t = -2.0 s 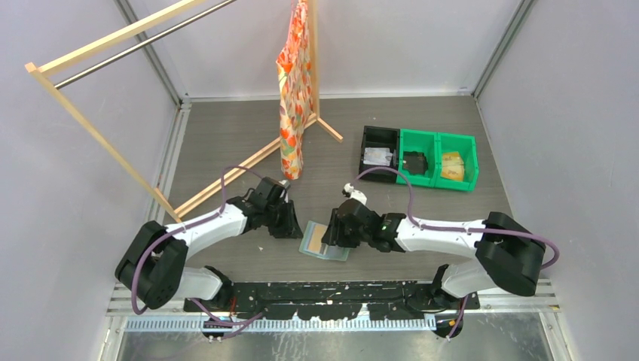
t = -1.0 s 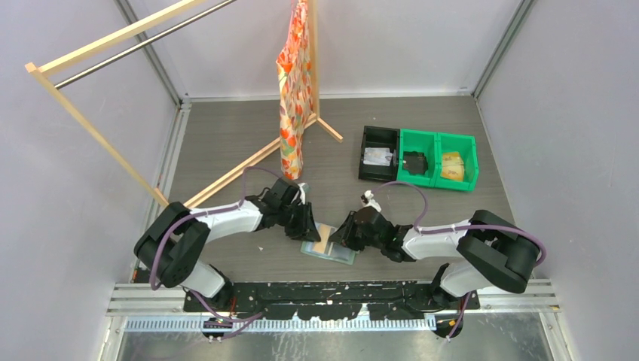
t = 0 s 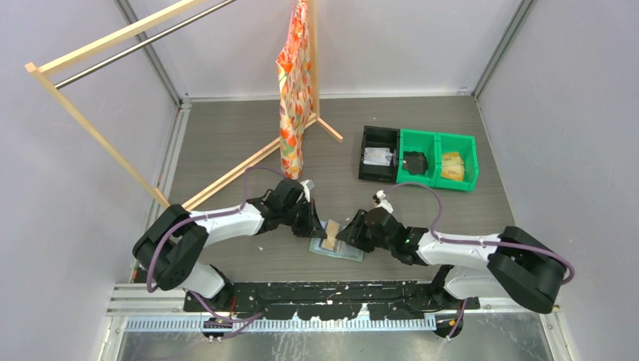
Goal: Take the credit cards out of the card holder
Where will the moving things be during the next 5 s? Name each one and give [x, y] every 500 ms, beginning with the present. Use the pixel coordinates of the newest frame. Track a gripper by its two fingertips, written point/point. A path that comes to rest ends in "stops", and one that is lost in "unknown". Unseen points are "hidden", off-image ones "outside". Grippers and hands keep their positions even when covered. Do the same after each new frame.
orange credit card: [330, 235] [335, 235] [334, 235] hidden hidden [350, 241] stops
robot's left gripper: [326, 236]/[326, 235] [332, 235]/[332, 235] [331, 236]/[333, 236] [340, 235]/[342, 235] [348, 240]/[351, 240] [342, 240]/[345, 240] stops
robot's right gripper: [337, 236]/[346, 240] [348, 237]/[355, 240] [352, 239]/[353, 239] [355, 241]/[355, 241] [362, 241]/[362, 241] [371, 240]/[371, 240] [358, 234]/[360, 235] [360, 241]/[366, 244] [358, 238]/[362, 241] [357, 235]/[361, 238] [358, 240]/[363, 243]

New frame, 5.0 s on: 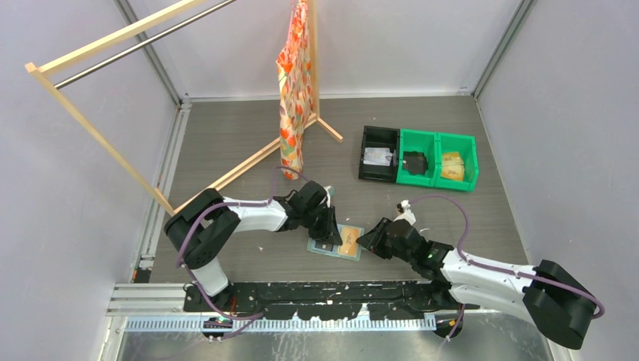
orange credit card: [348, 241] [348, 241] [348, 241] [348, 240] [348, 240] [350, 239] [349, 237] [347, 234] [346, 232] stops
robot's left gripper: [339, 243]/[342, 243] [339, 243]/[342, 243] [340, 243]/[342, 243] [340, 243]/[342, 243] [340, 243]/[342, 243] [341, 243]/[343, 242] [329, 238]/[335, 237] [334, 232]/[341, 227] [332, 232]/[338, 226] [335, 230]/[338, 224] [337, 228]/[339, 224]
robot's right gripper: [358, 240]/[362, 243] [356, 240]/[360, 243] [356, 240]/[359, 242] [356, 238]/[358, 240] [355, 241]/[357, 242] [357, 239]/[357, 239] [356, 238]/[356, 238] [354, 233]/[354, 233] [353, 230]/[353, 230] stops

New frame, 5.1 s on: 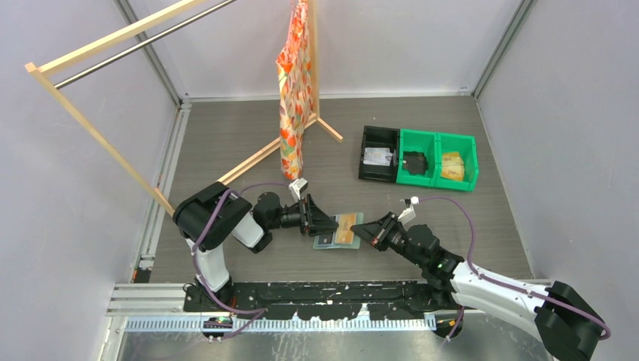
pale green card holder: [338, 231] [337, 229] [335, 227] [334, 226] [335, 226] [345, 235] [347, 240] stops
orange credit card: [345, 228] [344, 226] [343, 224] [342, 224] [336, 222] [334, 222] [335, 223] [338, 220] [340, 219] [369, 202] [427, 169]
black credit card: [326, 229] [325, 228] [323, 226] [322, 223] [323, 222] [337, 231] stops
robot's left gripper: [337, 228]/[339, 224] [337, 228]/[339, 224] [337, 226]/[338, 223] [337, 223]/[337, 223] [328, 220]/[328, 219] [325, 219]/[325, 218] [325, 220]/[325, 220] [330, 218]/[330, 218] stops
robot's right gripper: [352, 228]/[352, 228] [351, 226]/[351, 226] [351, 224]/[351, 224] [351, 223]/[351, 223] [351, 224]/[351, 224] [352, 226]/[352, 226] [358, 236]/[366, 242] [364, 229]/[375, 236] [342, 220]/[347, 224] [349, 217]/[349, 217] [428, 173]/[428, 173]

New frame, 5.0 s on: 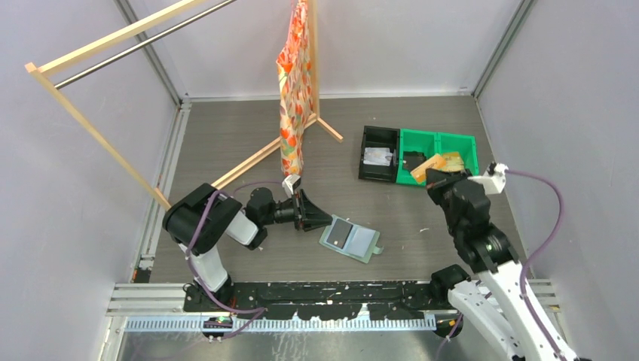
orange credit card: [427, 169] [449, 164] [449, 162] [452, 163] [454, 167] stops
robot's left gripper: [331, 221]/[332, 218] [325, 226]/[327, 223] [313, 229]/[316, 227] [308, 233]/[312, 231] [308, 234]/[312, 232] [310, 234]/[314, 232] [320, 236]/[325, 234] [325, 230]/[331, 229] [326, 233]/[332, 232] [329, 233]/[331, 232] [332, 234]/[333, 234]
robot's right gripper: [429, 171]/[429, 171] [454, 156]/[454, 156] [452, 150]/[452, 150] [462, 153]/[462, 154] [457, 152]/[456, 164] [466, 149]/[468, 166] [377, 207]/[388, 216] [348, 228]/[354, 233] [347, 231]/[352, 236] stops

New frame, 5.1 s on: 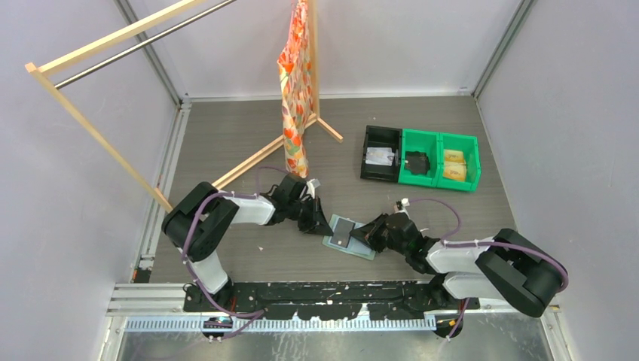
robot's left gripper: [332, 234]/[333, 234] [332, 234]/[333, 234] [334, 236]/[334, 236] [333, 242]/[333, 242] [329, 245]/[329, 245] [323, 244]/[324, 243] [323, 235]/[325, 235] stops
robot's right gripper: [351, 232]/[352, 233] [349, 230]/[350, 232] [349, 226]/[350, 228] [346, 226]/[347, 227] [343, 232]/[344, 233] [340, 238]/[341, 240] stops

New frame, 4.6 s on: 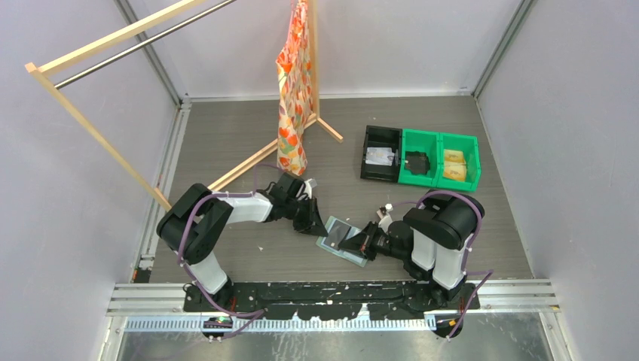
pale green card holder: [345, 241] [345, 241] [345, 239] [345, 239] [345, 239] [345, 238] [343, 237] [336, 235] stops
black credit card: [336, 235] [336, 235] [336, 234] [336, 234] [349, 237] [364, 240] [394, 218] [423, 177] [420, 161] [414, 161] [413, 162]
robot's left gripper: [325, 234]/[326, 234] [325, 234]/[326, 234] [323, 234]/[324, 233] [323, 234]/[324, 233] [323, 234]/[324, 233] [323, 234]/[324, 233] [320, 233]/[321, 233] [312, 235]/[313, 235] [305, 237]/[307, 236] stops
robot's right gripper: [339, 245]/[339, 245] [337, 239]/[339, 241] [342, 233]/[343, 234] [344, 233]/[344, 233] [356, 236]/[356, 236] [371, 243]/[371, 243] [398, 225]/[398, 225] [438, 169]/[438, 169] [430, 149]/[430, 149] [428, 149]/[428, 149] [424, 153]/[424, 156]

